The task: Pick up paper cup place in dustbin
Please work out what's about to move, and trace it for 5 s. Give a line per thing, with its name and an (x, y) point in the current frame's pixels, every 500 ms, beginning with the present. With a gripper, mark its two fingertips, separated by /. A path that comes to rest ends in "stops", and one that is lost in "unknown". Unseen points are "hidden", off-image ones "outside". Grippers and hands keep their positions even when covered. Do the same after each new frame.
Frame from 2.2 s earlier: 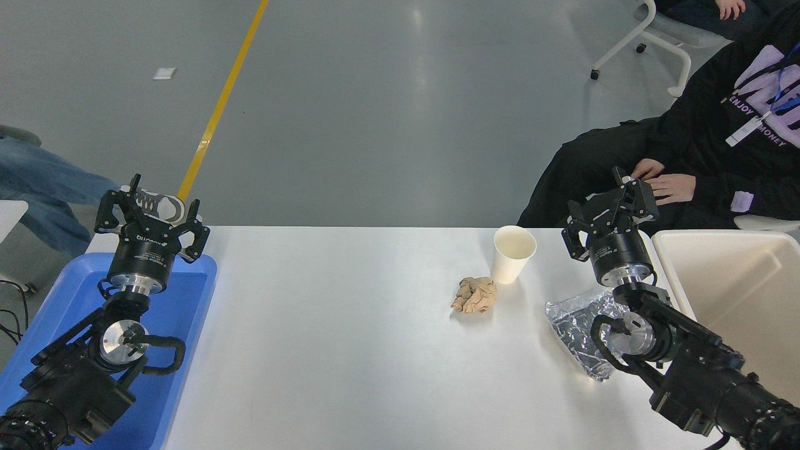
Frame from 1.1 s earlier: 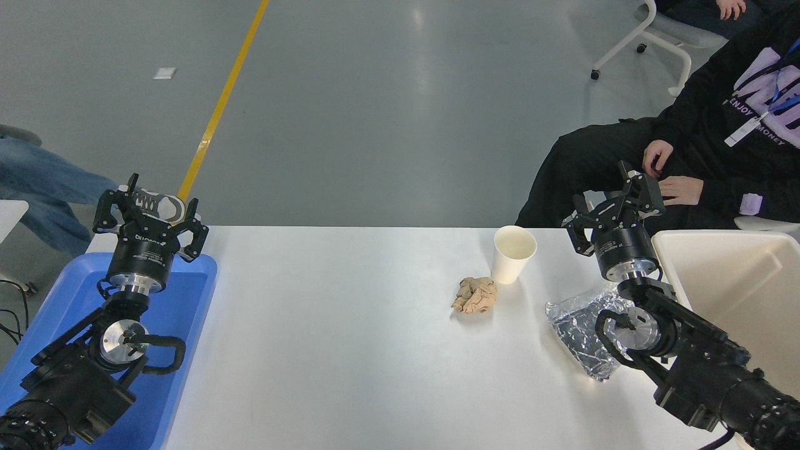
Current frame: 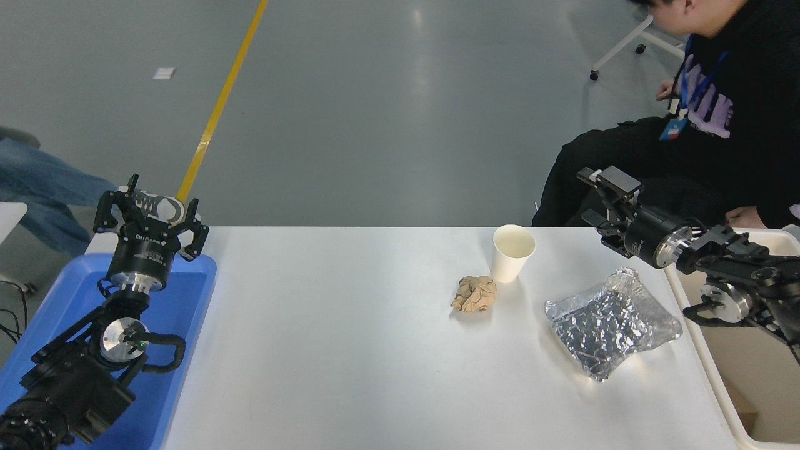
robot's right gripper: (582, 175)/(584, 214) (574, 215)/(605, 244) (564, 246)/(616, 264) (589, 202)/(657, 208) (590, 155)/(663, 160) (586, 152)/(659, 157) (553, 171)/(615, 178) (528, 221)/(579, 229) (511, 236)/(556, 250) (519, 248)/(542, 257) (526, 262)/(526, 262)

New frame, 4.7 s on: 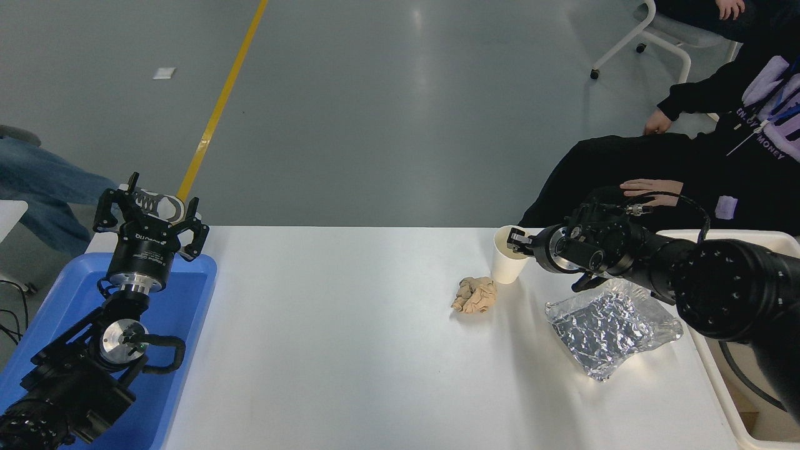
white paper cup: (511, 254) (511, 257) (529, 248) (571, 200) (619, 145) (682, 157) (753, 215) (788, 287) (795, 323) (768, 340) hidden
robot's right gripper: (522, 251)/(534, 256) (525, 268)/(525, 268) (550, 251)/(550, 251) (608, 202)/(608, 202) (648, 126)/(648, 126) (726, 161)/(726, 161) (791, 230)/(791, 230) outside outside outside outside

